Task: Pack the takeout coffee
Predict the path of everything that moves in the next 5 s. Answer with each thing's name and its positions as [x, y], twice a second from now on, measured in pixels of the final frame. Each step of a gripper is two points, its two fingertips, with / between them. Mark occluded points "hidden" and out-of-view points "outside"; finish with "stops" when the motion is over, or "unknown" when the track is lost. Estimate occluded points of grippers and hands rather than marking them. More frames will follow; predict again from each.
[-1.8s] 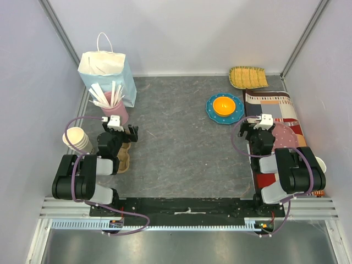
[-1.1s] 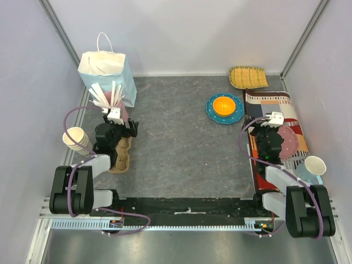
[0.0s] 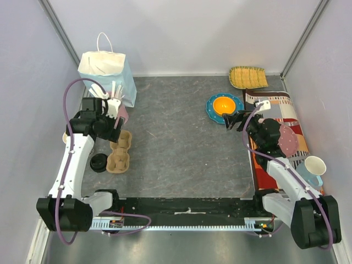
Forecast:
stack of white paper cups: [79, 141] [79, 141] [79, 141] [79, 141] [79, 141] [79, 141] [78, 139] [79, 137] [80, 135] [82, 130] [88, 121]
robot's left gripper: [102, 131]/[118, 137] [80, 134]/[98, 141] [77, 136]/[87, 140] [80, 136]/[86, 139] [83, 137]/[85, 138] [83, 137]/[83, 137] [79, 131]/[79, 131] [83, 137]/[83, 137] [82, 133]/[82, 133] [81, 124]/[81, 124] [88, 125]/[88, 125]
robot's right gripper: [223, 114]/[239, 111] [209, 115]/[223, 109] [206, 118]/[221, 110] [206, 118]/[221, 111] [205, 119]/[221, 111] [205, 119]/[220, 111] [204, 120]/[220, 112] [204, 120]/[219, 112] [198, 121]/[212, 112] [194, 122]/[209, 112] [159, 129]/[170, 115]

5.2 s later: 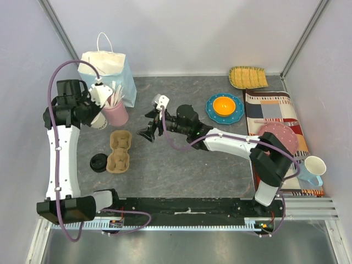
stack of white paper cups: [92, 116] [123, 125] [139, 130] [141, 130] [141, 129] [139, 130] [136, 131] [136, 131] [138, 133] stops
robot's left gripper: [92, 116]/[92, 116] [122, 121]/[122, 121] [138, 126]/[138, 126] [142, 126]/[142, 126] [142, 127]/[142, 127] [142, 127]/[142, 127] [142, 122]/[142, 122] [143, 124]/[143, 124] [148, 129]/[148, 129] [148, 128]/[148, 128] [141, 119]/[146, 128]
robot's right gripper: [137, 132]/[145, 116] [134, 127]/[142, 112] [151, 115]/[160, 110] [152, 122]/[158, 125] [150, 120]/[155, 123] [147, 122]/[152, 126] [148, 124]/[154, 128] [156, 124]/[165, 126] [158, 106]/[168, 105] [152, 113]/[163, 111] [147, 115]/[158, 111]

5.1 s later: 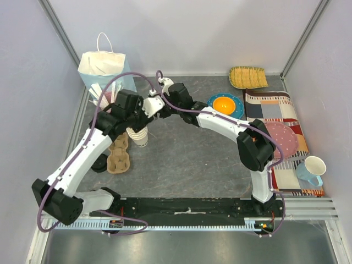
stack of white paper cups: [138, 134] [139, 133] [140, 133] [143, 130] [146, 128] [143, 131] [141, 133] [137, 134] stops
single white paper cup: [137, 129] [137, 128] [139, 128] [142, 125] [146, 122] [143, 125] [140, 125] [136, 116] [139, 101] [159, 117] [177, 139]
robot's left gripper: [136, 112]/[143, 122] [104, 112]/[112, 114] [110, 119]/[118, 121] [122, 121]/[130, 124] [126, 119]/[133, 123] [135, 117]/[138, 118] [135, 118]/[135, 118] [133, 112]/[133, 112] [127, 88]/[127, 88] [170, 115]/[170, 115] [178, 131]/[178, 131]
robot's right gripper: [146, 115]/[157, 111] [141, 118]/[149, 112] [144, 120]/[145, 118] [147, 118]/[147, 118] [151, 113]/[151, 113] [148, 116]/[148, 116] [144, 120]/[151, 113] [140, 116]/[153, 103] [143, 98]/[158, 87] [199, 86]/[219, 80] [205, 97]/[224, 92]

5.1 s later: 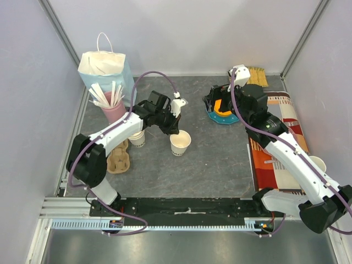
robot's left gripper: [178, 133]/[178, 133] [178, 134]/[178, 134] [176, 132]/[176, 132] [170, 127]/[177, 136] [148, 100]/[161, 112] [91, 133]/[103, 135] [89, 162]/[97, 162] [91, 159]/[94, 159] stops
robot's right gripper: [204, 97]/[223, 92] [203, 98]/[221, 92] [202, 98]/[221, 92] [202, 98]/[220, 92] [199, 100]/[217, 93] [194, 105]/[210, 98] [190, 103]/[207, 97] stops

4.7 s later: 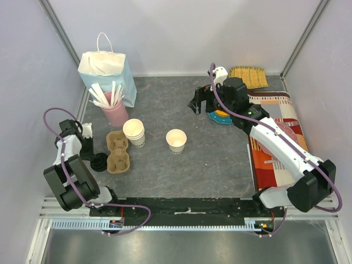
black cup lid: [99, 161] [97, 155] [89, 143] [92, 116] [120, 105] [159, 122] [176, 136] stops
robot's left gripper: [91, 159]/[92, 159] [91, 156]/[91, 156] [83, 145]/[83, 145] [73, 112]/[73, 112] [109, 94]/[109, 94] [164, 120]/[164, 120] [174, 127]/[174, 127] [173, 129]/[173, 129] stops
robot's right gripper: [189, 104]/[205, 98] [189, 104]/[205, 98] [189, 104]/[205, 98] [190, 104]/[206, 98] [192, 106]/[209, 100] [198, 111]/[215, 108] [205, 119]/[220, 118] [200, 120]/[214, 120] [198, 121]/[211, 122] [190, 127]/[200, 127] [186, 131]/[196, 132]

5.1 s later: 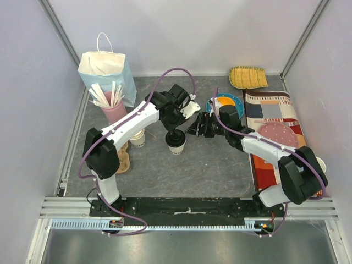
single white paper cup: [176, 142] [179, 145] [180, 146] [180, 147] stops
black cup lid: [175, 138] [178, 141] [180, 142] [180, 143] stops
robot's left gripper: [173, 131]/[173, 131] [177, 133]/[177, 133] [176, 132]/[179, 136] [174, 131]/[180, 141] [171, 136]/[178, 151] [177, 137]/[183, 152] [177, 136]/[184, 152] [176, 137]/[182, 153] [176, 138]/[182, 154] [175, 137]/[182, 153] [167, 128]/[174, 143]
robot's right gripper: [185, 132]/[195, 132] [181, 137]/[189, 137] [183, 138]/[189, 138] [182, 139]/[188, 138] [181, 140]/[188, 139] [181, 140]/[188, 139] [181, 139]/[189, 139] [180, 138]/[192, 137] [186, 136]/[194, 135] [189, 142]/[202, 140] [188, 141]/[199, 134]

